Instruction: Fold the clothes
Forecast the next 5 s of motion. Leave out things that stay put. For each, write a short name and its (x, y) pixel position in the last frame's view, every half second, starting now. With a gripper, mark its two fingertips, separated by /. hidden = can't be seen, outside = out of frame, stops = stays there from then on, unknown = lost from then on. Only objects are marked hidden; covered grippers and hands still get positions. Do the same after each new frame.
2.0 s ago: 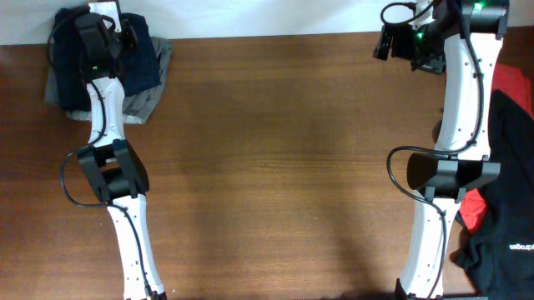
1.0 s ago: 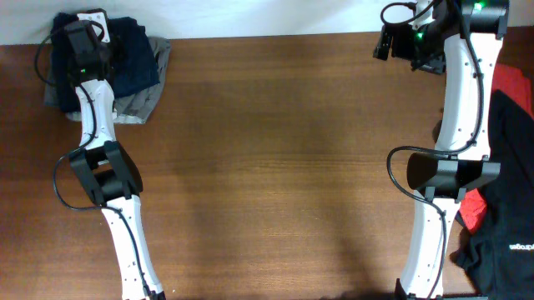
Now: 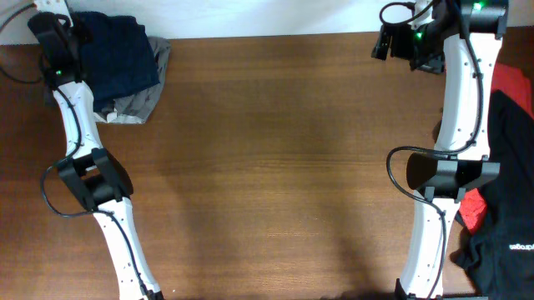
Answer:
robot's left gripper: (62, 13)/(70, 11) (67, 35)/(73, 34) (55, 18)/(71, 15) outside outside (147, 7)/(189, 24) (148, 30)/(192, 42) (147, 11)/(193, 26) stops
robot's right gripper: (372, 54)/(410, 65) (358, 56)/(396, 64) (360, 56)/(398, 64) (373, 44)/(416, 52) (389, 59)/(438, 66) (404, 119)/(458, 125) (430, 137)/(489, 147) (438, 133)/(497, 144) (438, 133)/(497, 144) (438, 133)/(497, 144) (439, 126)/(497, 137)

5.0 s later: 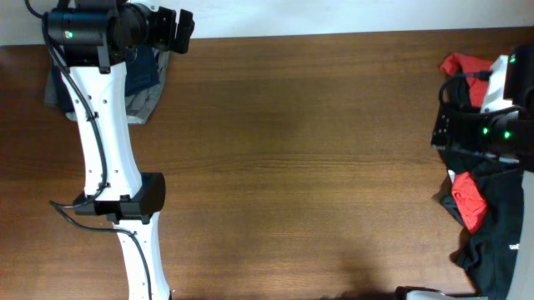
robot's left gripper: (146, 11)/(193, 26) (146, 11)/(192, 26) (146, 11)/(192, 26) (146, 11)/(192, 26) (146, 11)/(192, 26) (146, 11)/(192, 26) (146, 11)/(192, 26) (146, 11)/(192, 26) (160, 42)/(203, 53) (185, 81)/(222, 92) (176, 116)/(216, 132)
robot's right gripper: (439, 126)/(497, 137) (429, 133)/(482, 144) (395, 179)/(438, 186) (382, 184)/(425, 185) (386, 174)/(432, 175) (378, 181)/(422, 180) stops

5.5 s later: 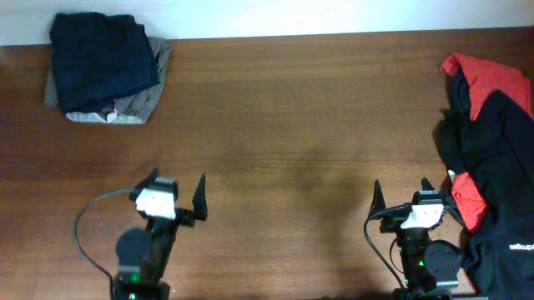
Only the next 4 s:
robot's left gripper: (159, 168)/(202, 175) (151, 188)/(195, 191) (146, 190)/(191, 192) stops

